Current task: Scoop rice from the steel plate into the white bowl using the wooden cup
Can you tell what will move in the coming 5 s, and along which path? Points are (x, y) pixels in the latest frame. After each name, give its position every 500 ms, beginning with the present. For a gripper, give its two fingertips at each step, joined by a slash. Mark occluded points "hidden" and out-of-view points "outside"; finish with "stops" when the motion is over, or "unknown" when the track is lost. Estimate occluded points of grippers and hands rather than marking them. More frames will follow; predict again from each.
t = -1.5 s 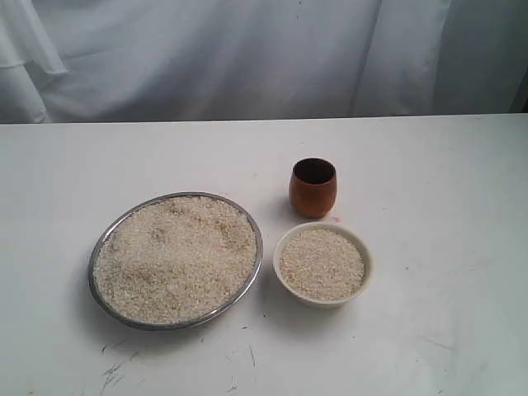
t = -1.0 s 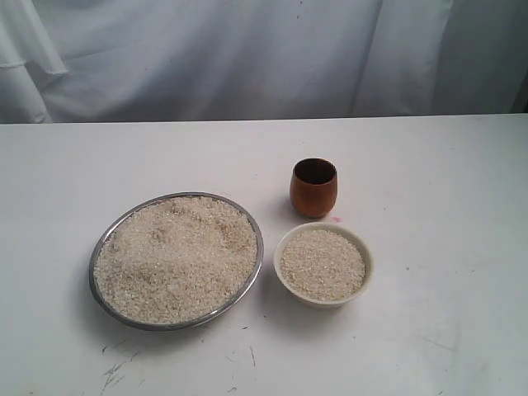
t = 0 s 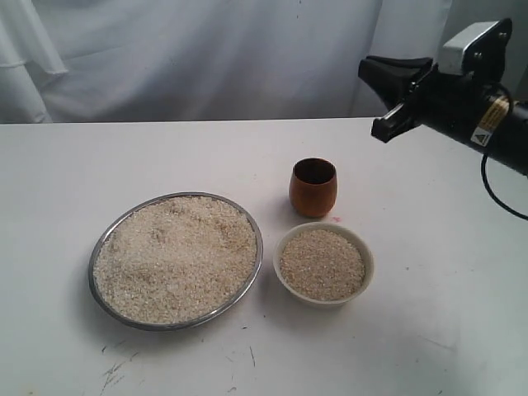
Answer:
wooden cup: (313, 188) (313, 188) (313, 188) (313, 188) (313, 188) (313, 188) (313, 185) (314, 181) (311, 166) (282, 123) (260, 113)
robot's right gripper: (362, 69)/(364, 67) (377, 141)/(379, 139) (358, 188)/(372, 167) (345, 198)/(370, 157) (341, 203)/(350, 160) (306, 210)/(313, 167) (296, 206)/(306, 171) (296, 202)/(307, 176) (296, 188)/(308, 167) (243, 146)/(261, 111) (262, 124)/(282, 82)

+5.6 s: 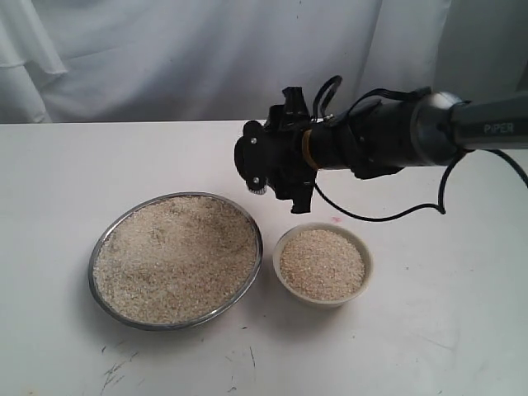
wooden cup: (266, 153) (210, 174) (200, 203) (190, 211) (180, 219) (175, 225) (175, 223) (187, 195) (227, 180) (312, 175) (338, 180)
robot's right gripper: (271, 179)/(267, 129) (235, 189)/(210, 142) (229, 208)/(192, 172) (218, 200)/(182, 167) (204, 225)/(165, 193) (195, 243)/(171, 199) (185, 253)/(175, 202) (187, 216)/(188, 163) (233, 215)/(234, 159) (321, 207)/(316, 148) (358, 210)/(337, 155)

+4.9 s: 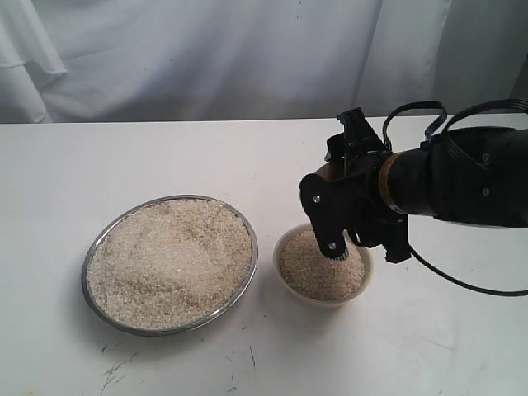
wooden cup: (340, 181) (330, 179) (320, 195) (330, 211) (334, 214) (334, 205) (335, 195) (335, 185) (270, 153) (212, 173) (154, 194)
robot's right gripper: (353, 214)/(334, 158) (359, 200)/(330, 150) (354, 202)/(316, 158) (363, 208)/(318, 173) (372, 208)/(326, 173) (372, 204)/(324, 171) (370, 198)/(316, 171) (367, 184)/(312, 159) (292, 177)/(272, 122) (219, 174)/(196, 125) (183, 197)/(149, 159)

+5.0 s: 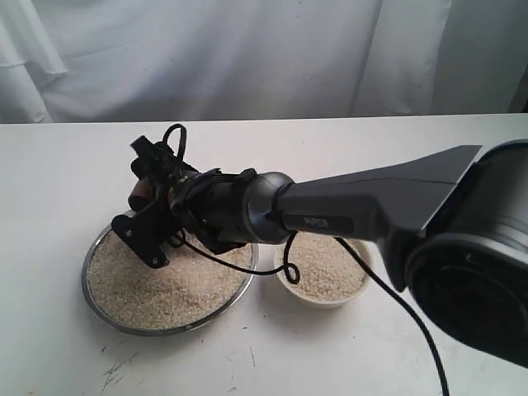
wooden cup: (154, 194) (155, 202) (156, 211) (158, 219) (158, 213) (176, 203) (261, 184) (309, 183) (322, 199) (326, 209) (326, 204)
robot's right gripper: (183, 197)/(149, 159) (180, 195)/(139, 166) (180, 216)/(141, 185) (185, 233)/(154, 194) (182, 245)/(159, 199) (183, 216)/(163, 167) (255, 199)/(237, 146) (345, 217)/(313, 169) (345, 193)/(305, 154) (364, 209)/(317, 177) (362, 202)/(313, 172)

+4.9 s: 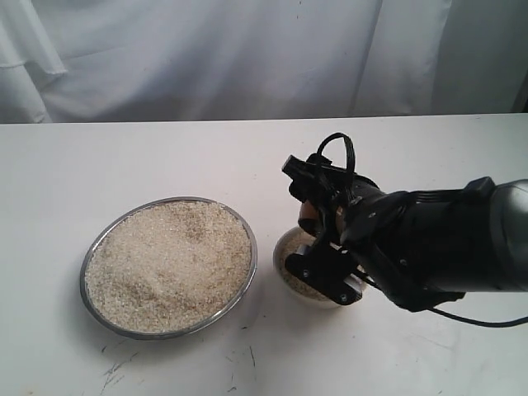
wooden cup: (325, 206) (329, 196) (331, 195) (332, 193) (259, 184) (205, 205) (170, 233) (166, 232) (177, 211) (205, 158) (300, 150)
robot's right gripper: (361, 205)/(313, 173) (360, 195)/(307, 170) (361, 191)/(304, 172) (362, 189)/(305, 170) (294, 191)/(263, 142) (226, 199)/(189, 161) (196, 239)/(152, 211) (190, 255)/(160, 211) (192, 234)/(177, 185) (225, 186)/(210, 132) (319, 181)/(302, 126)

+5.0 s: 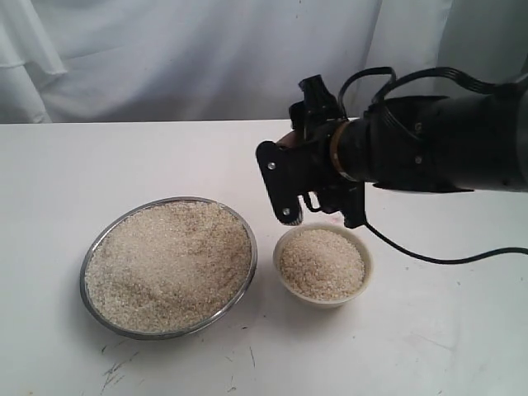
wooden cup: (300, 150) (334, 184) (328, 187) (327, 198) (334, 205) (333, 196) (328, 183) (322, 177) (314, 173) (264, 163) (177, 196)
robot's right gripper: (319, 181)/(302, 126) (365, 204)/(333, 157) (363, 191)/(323, 150) (367, 201)/(320, 167) (371, 208)/(322, 175) (372, 200)/(321, 170) (367, 183)/(313, 156) (362, 174)/(305, 152) (350, 173)/(301, 140) (293, 185)/(265, 135) (210, 203)/(174, 165)

